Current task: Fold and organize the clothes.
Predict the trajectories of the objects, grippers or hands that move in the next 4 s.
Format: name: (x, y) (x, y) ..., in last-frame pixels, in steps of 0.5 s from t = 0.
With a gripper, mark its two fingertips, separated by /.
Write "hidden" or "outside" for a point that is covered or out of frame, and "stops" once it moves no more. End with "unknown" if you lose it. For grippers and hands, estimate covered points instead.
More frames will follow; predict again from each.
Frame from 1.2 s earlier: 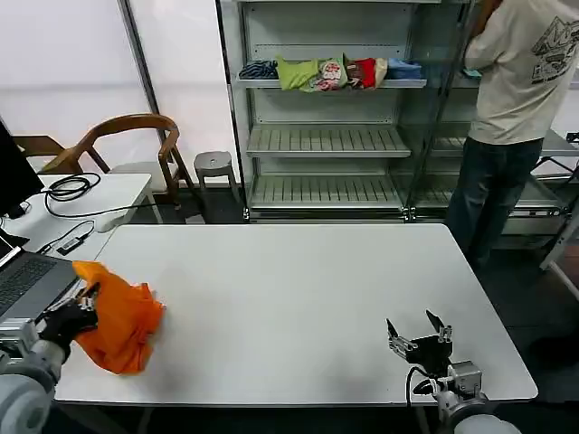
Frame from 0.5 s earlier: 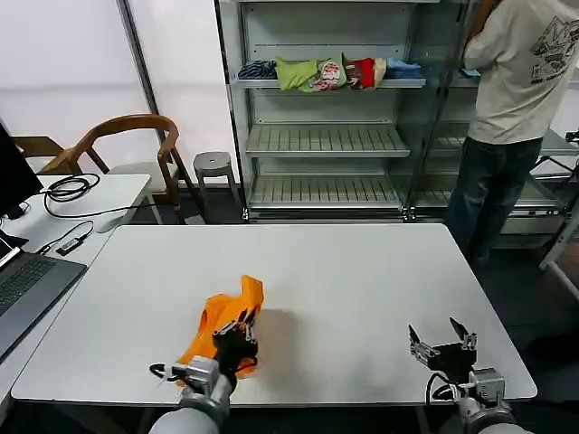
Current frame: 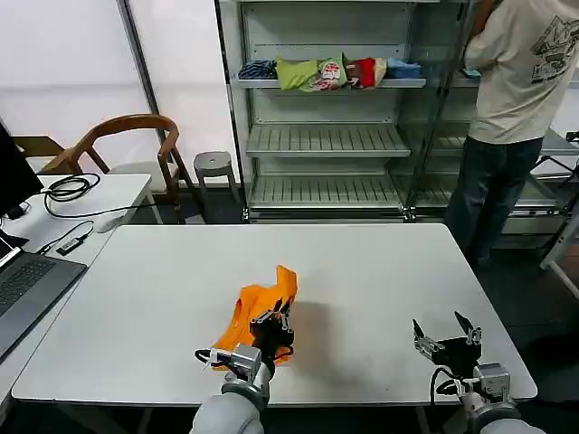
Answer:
orange T-shirt: (257, 322) (276, 328) (284, 331) stops
robot's left gripper: (271, 296)/(304, 304) (294, 291)/(327, 293) (235, 264)/(268, 266) (166, 261)/(200, 265) (157, 258)/(191, 265) (159, 254)/(192, 263) (157, 253)/(190, 261) stops
robot's right gripper: (412, 315)/(448, 309) (413, 307)/(449, 301) (402, 299)/(437, 292) (379, 283)/(412, 275) (373, 271)/(404, 263) (374, 269)/(405, 260) (369, 269)/(399, 260) (376, 269)/(407, 260) (378, 267)/(409, 257)

